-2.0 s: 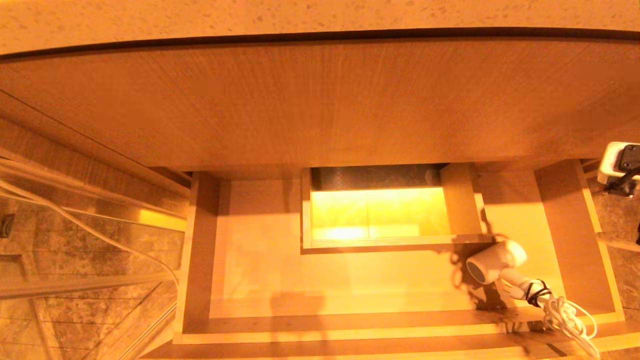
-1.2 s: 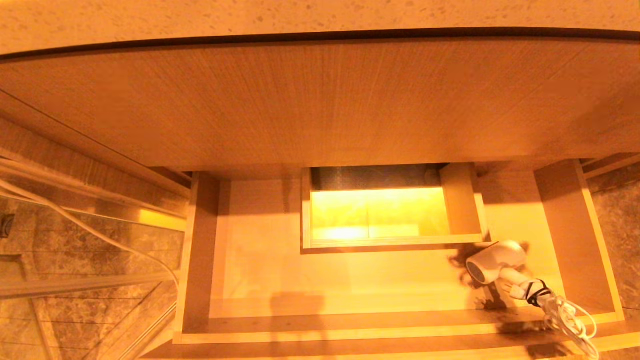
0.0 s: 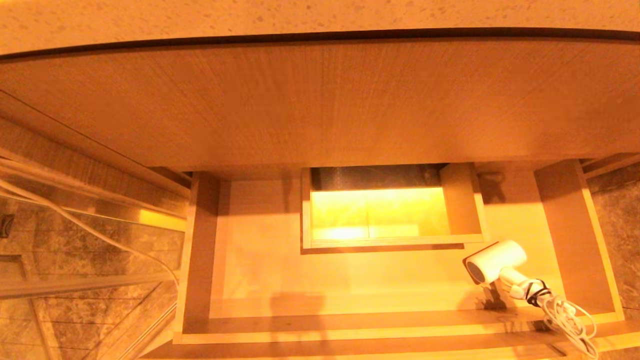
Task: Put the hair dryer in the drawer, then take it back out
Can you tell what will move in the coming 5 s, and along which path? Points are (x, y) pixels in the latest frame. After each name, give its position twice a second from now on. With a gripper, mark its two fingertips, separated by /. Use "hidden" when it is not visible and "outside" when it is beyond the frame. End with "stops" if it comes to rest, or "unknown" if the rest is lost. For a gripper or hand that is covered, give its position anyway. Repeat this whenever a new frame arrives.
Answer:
robot's right gripper: outside outside outside outside outside outside (613, 347)/(625, 289) (603, 350)/(608, 293) outside/(598, 306) outside/(588, 316) (563, 358)/(568, 308)

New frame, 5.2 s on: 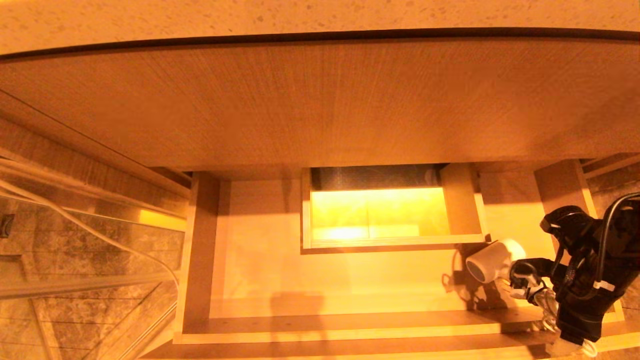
white hair dryer: (512, 275) (508, 267) (505, 259) stops
robot's right gripper: (556, 353)/(561, 304) (547, 342)/(554, 295) (531, 314)/(544, 271) (530, 296)/(548, 256) (607, 285)/(610, 279) outside outside outside outside outside outside

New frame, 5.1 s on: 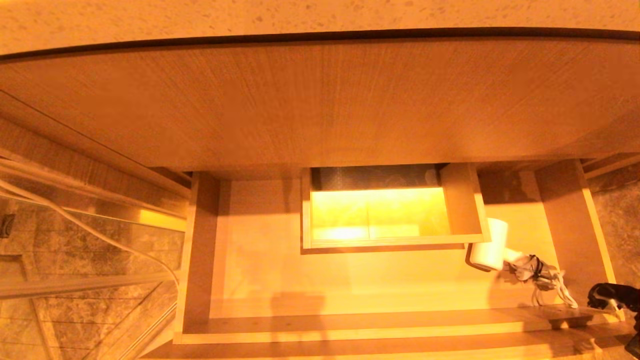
white hair dryer: (503, 254) (501, 245) (497, 225) (490, 195) (486, 181) (486, 182) (489, 191) hidden hidden hidden hidden
wooden drawer: (395, 260) (394, 252) (393, 233) (390, 204) (388, 191) (388, 192) (390, 201) (387, 186) (384, 163) stops
robot's right gripper: outside (631, 345)/(632, 344) (622, 312)/(623, 311) (628, 260)/(629, 259) (638, 254)/(639, 253) (632, 246)/(634, 245) (616, 255)/(617, 255) (615, 220)/(617, 219) (622, 194)/(623, 193) (623, 209)/(624, 208) (637, 241)/(638, 240)

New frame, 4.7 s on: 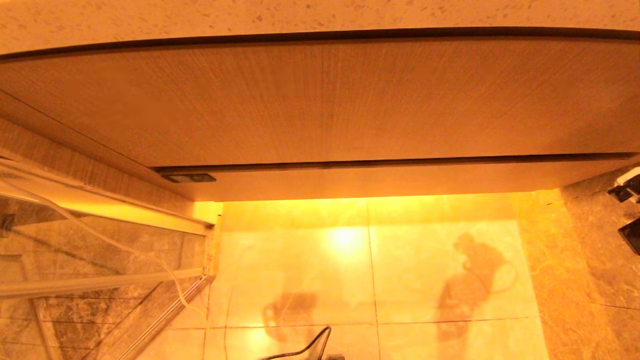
robot's right gripper: (625, 217)/(626, 216) (637, 249)/(638, 248) outside (633, 240)/(634, 238) (552, 258)/(565, 221) (514, 283)/(520, 226) (483, 260)/(484, 203) (473, 224)/(477, 172) (471, 219)/(478, 168) (462, 222)/(468, 171) (444, 216)/(450, 166)

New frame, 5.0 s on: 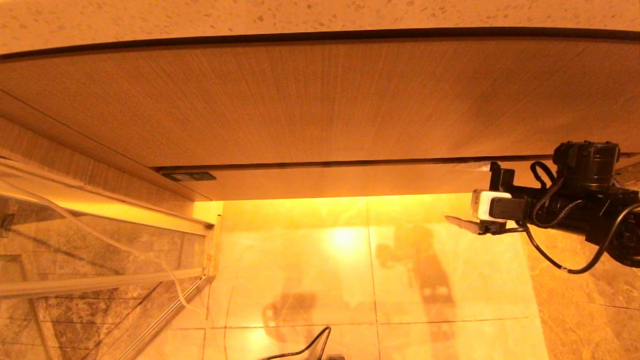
robot's right gripper: (444, 216)/(450, 166) (436, 208)/(443, 159) (434, 205)/(441, 158) (432, 203)/(440, 156) (435, 203)/(443, 157) (437, 209)/(444, 163) (444, 216)/(448, 170) (446, 225)/(448, 178) (453, 238)/(452, 191) (452, 228)/(453, 179) (456, 229)/(458, 177)

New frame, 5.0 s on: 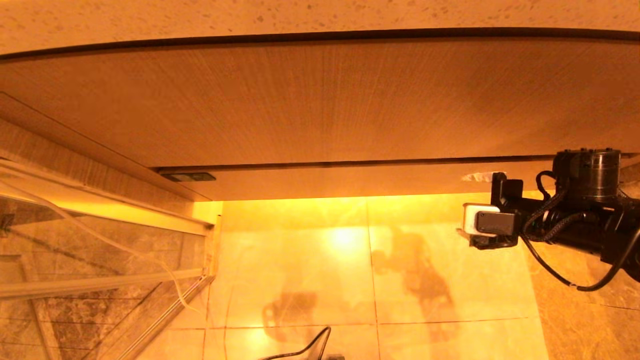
white hair dryer: hidden hidden hidden hidden hidden hidden hidden hidden (488, 188) (482, 174) hidden
wooden drawer: (384, 158) (384, 158) (384, 158) (384, 158) (384, 158) (384, 158) (384, 160) (386, 170) (388, 193) (387, 186) (385, 170)
robot's right gripper: (456, 229)/(458, 177) (442, 220)/(448, 168) (435, 213)/(442, 164) (436, 208)/(441, 162) (431, 204)/(438, 159) (425, 201)/(432, 157) (427, 214)/(431, 170) (442, 232)/(441, 187) (449, 243)/(444, 196) (474, 236)/(468, 186) (509, 222)/(508, 164)

